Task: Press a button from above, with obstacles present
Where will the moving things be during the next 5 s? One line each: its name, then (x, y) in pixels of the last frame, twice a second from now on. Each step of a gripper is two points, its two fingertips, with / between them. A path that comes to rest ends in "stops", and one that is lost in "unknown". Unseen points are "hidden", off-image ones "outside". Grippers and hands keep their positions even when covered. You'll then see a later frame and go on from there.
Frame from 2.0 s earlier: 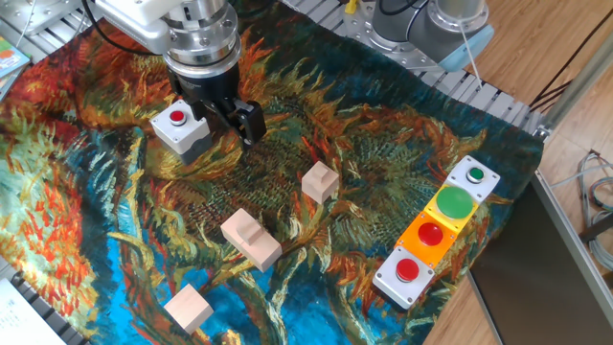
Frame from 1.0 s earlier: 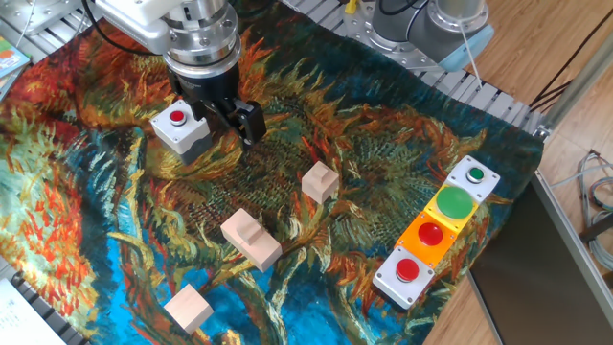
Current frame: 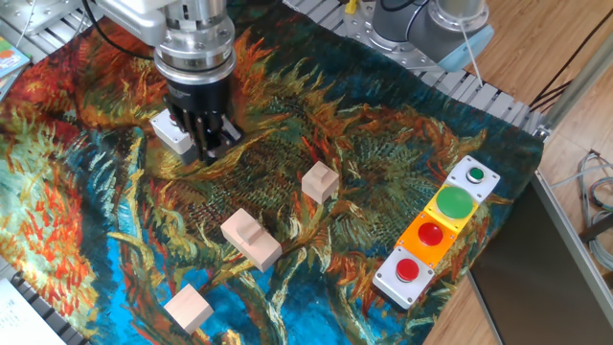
gripper: (207, 159)/(207, 158) (205, 167)/(205, 166) (211, 157)/(211, 156) (208, 152)/(207, 151) (205, 155)/(189, 147) (208, 153)/(190, 144) (210, 141)/(194, 135) (200, 135)/(199, 134) (194, 123)/(193, 123) (193, 123)/(191, 122) (188, 125)/(184, 123)

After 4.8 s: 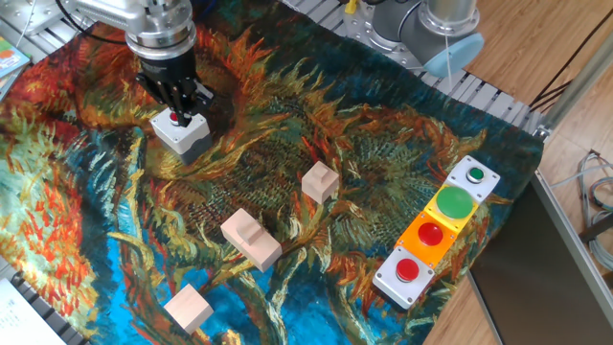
gripper: (188, 124)/(184, 123) (182, 123)/(179, 122) (174, 122)/(171, 121) (172, 123)/(168, 122) (171, 123)/(164, 121) (168, 124)/(162, 121) (171, 121)/(171, 121) (173, 121)/(173, 121) stops

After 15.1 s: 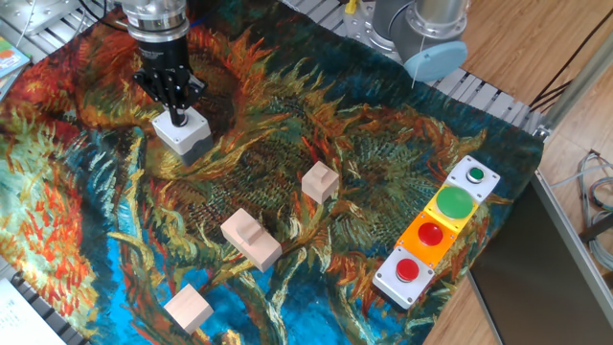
gripper: (181, 122)/(179, 121) (181, 119)/(179, 119) (179, 117)/(177, 117) (179, 119)/(177, 118) (179, 120)/(177, 119) (179, 114)/(175, 113) (180, 116)/(176, 115) (174, 110)/(173, 110) (178, 110)/(177, 110) (194, 128)/(193, 128) (202, 141)/(198, 140)

